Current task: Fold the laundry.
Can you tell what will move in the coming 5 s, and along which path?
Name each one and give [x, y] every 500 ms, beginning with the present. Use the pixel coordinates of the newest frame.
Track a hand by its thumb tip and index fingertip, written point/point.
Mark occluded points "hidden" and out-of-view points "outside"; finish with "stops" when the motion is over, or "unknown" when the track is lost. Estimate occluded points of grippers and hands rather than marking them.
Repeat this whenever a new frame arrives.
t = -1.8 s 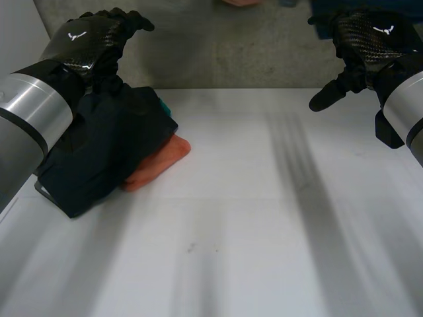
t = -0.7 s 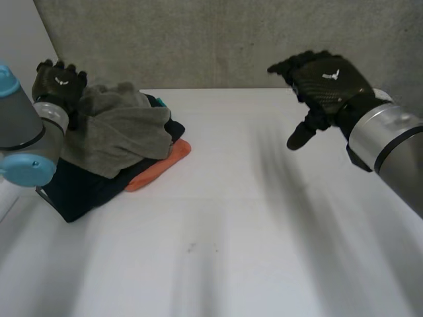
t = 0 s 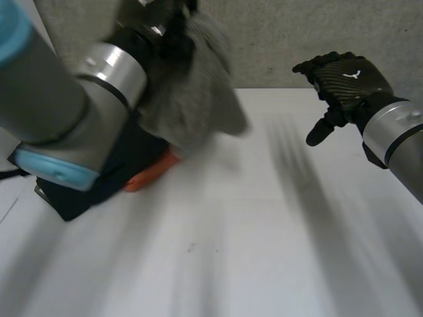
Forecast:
gray towel: [192, 89] [293, 218] [291, 219] [290, 220] [290, 220] [290, 220] [293, 200] [253, 210] [235, 210] [237, 207] [258, 158]
dark navy shorts: [96, 152] [96, 152] [78, 142] [60, 133] [61, 132] [65, 133] stops
orange towel: [132, 147] [132, 147] [115, 140] [98, 133] [93, 132] [93, 132] [93, 132] [93, 132] [93, 132] [93, 132] hidden
left robot hand: [186, 54]/[194, 20] [183, 137]/[200, 78] [145, 133]/[156, 89] [107, 130]/[112, 101] [91, 124]/[90, 73] [211, 203]/[245, 153] [233, 157]/[251, 125] [211, 208]/[229, 140] [146, 215]/[172, 157] [173, 213]/[191, 185] [147, 168]/[160, 145]
right robot hand: [311, 141]/[294, 69] [316, 181]/[288, 122] [304, 201]/[273, 144] [291, 222]/[258, 167] [290, 210]/[259, 151] [355, 229]/[322, 167] [336, 177]/[329, 165] [266, 139]/[256, 87] [308, 256]/[279, 201] [276, 235]/[263, 213] [330, 107]/[321, 91]

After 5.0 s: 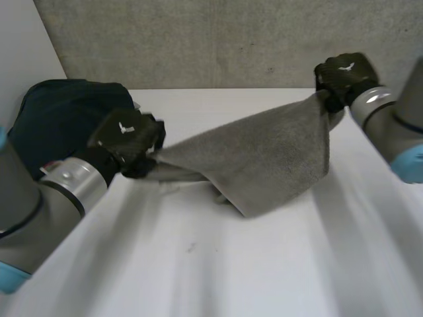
gray towel: [258, 158] [240, 158] [223, 158] [219, 166] [224, 180] [216, 184] [224, 159] [243, 117] [240, 95] [235, 131] [235, 163]
left robot hand: [147, 168]/[160, 145] [161, 137]/[172, 114] [175, 105]/[183, 82] [170, 117]/[177, 95] [151, 166]/[159, 145] [155, 170]/[163, 149] [135, 138]/[141, 119] [119, 74]/[121, 58] [139, 77]/[143, 59] [138, 161]/[146, 143] [130, 202]/[140, 176]
right robot hand: [330, 107]/[321, 91] [304, 144]/[295, 126] [277, 180]/[270, 161] [280, 175]/[271, 157] [314, 152]/[302, 125] [310, 176]/[300, 143] [331, 134]/[320, 117] [378, 66]/[364, 48] [352, 74]/[341, 56] [330, 147]/[318, 130] [331, 187]/[319, 170]

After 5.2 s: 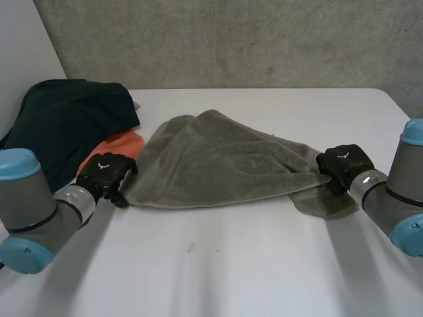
gray towel: [235, 164] [238, 160] [249, 111] [239, 71] [242, 136] [243, 163] [242, 163] [239, 159] [233, 146] [252, 141] [252, 78]
left robot hand: [124, 204]/[135, 172] [130, 188]/[133, 172] [95, 63]/[99, 49] [106, 23]/[109, 18] [121, 122]/[127, 105] [126, 156]/[134, 136] [124, 148]/[135, 129] [118, 136]/[129, 117] [96, 117]/[102, 95] [90, 122]/[103, 102] outside
right robot hand: [334, 189]/[323, 172] [338, 182]/[327, 165] [387, 88]/[373, 69] [388, 49]/[382, 27] [352, 145]/[342, 126] [338, 193]/[324, 169] [338, 208]/[319, 173] [347, 205]/[325, 166] [384, 140]/[366, 119] [408, 124]/[389, 104] outside

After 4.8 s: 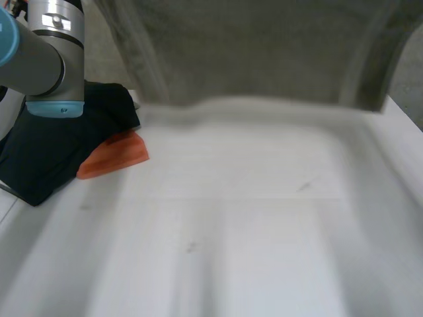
gray towel: [254, 40] [247, 135] [247, 192] [250, 185] [250, 180] [247, 182] [244, 186] [240, 190] [235, 195] [231, 200] [231, 200]
left robot hand: outside outside [118, 202]/[129, 186] [144, 149]/[157, 125] [147, 151]/[163, 104] [142, 160]/[158, 102] [139, 158]/[155, 99] [142, 155]/[159, 93] [154, 148]/[170, 84] [167, 142]/[182, 74] [207, 205]/[214, 149]
right robot hand: outside outside [381, 201]/[364, 185] [365, 151]/[356, 127] [371, 182]/[356, 145] [329, 209]/[310, 174] [249, 200]/[232, 173] [208, 196]/[191, 167] [223, 201]/[204, 153] [238, 205]/[218, 139] [256, 209]/[238, 157]

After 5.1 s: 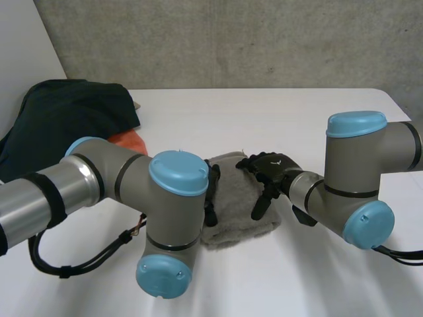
gray towel: [231, 200] [231, 200] [301, 165] [371, 130] [390, 132] stops
dark navy shorts: [65, 133] [65, 133] [65, 133] [65, 133] [65, 133] [66, 132] [82, 133] [136, 152] [190, 172] [213, 179] [231, 166]
left robot hand: [211, 222]/[216, 169] [224, 164]/[258, 101] [238, 163]/[280, 98] [252, 162]/[302, 94] [229, 145]/[271, 77] [115, 78]/[121, 17] [64, 114]/[72, 85] [93, 129]/[106, 94] [122, 144]/[141, 104] [145, 156]/[161, 126] [168, 161]/[180, 136]
right robot hand: [256, 216]/[238, 166] [278, 230]/[261, 174] [336, 183]/[329, 140] [395, 135]/[396, 106] [404, 143]/[404, 113] [349, 169]/[325, 114] [326, 218]/[296, 161] [305, 233]/[279, 171] [284, 248]/[261, 181] [270, 241]/[254, 201] [303, 156]/[292, 134]

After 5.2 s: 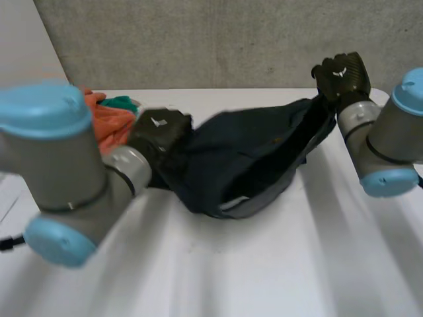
dark navy shorts: [241, 157] [261, 187] [252, 156] [243, 125] [240, 89] [245, 43] [225, 126] [233, 211] [242, 163] [239, 168] [239, 173]
left robot hand: [177, 162]/[189, 135] [192, 192]/[211, 138] [163, 140]/[178, 99] [135, 89]/[145, 60] [118, 58]/[125, 36] outside [137, 188]/[149, 162] [147, 251]/[162, 221] [185, 122]/[194, 94] [183, 129]/[198, 78] [181, 151]/[207, 99]
right robot hand: [328, 106]/[317, 83] [346, 127]/[336, 69] [349, 110]/[335, 64] [352, 93]/[334, 59] [354, 83]/[334, 56] outside [297, 176]/[286, 155] [327, 234]/[313, 215] [303, 139]/[296, 114] [324, 175]/[307, 145] [324, 190]/[316, 168]

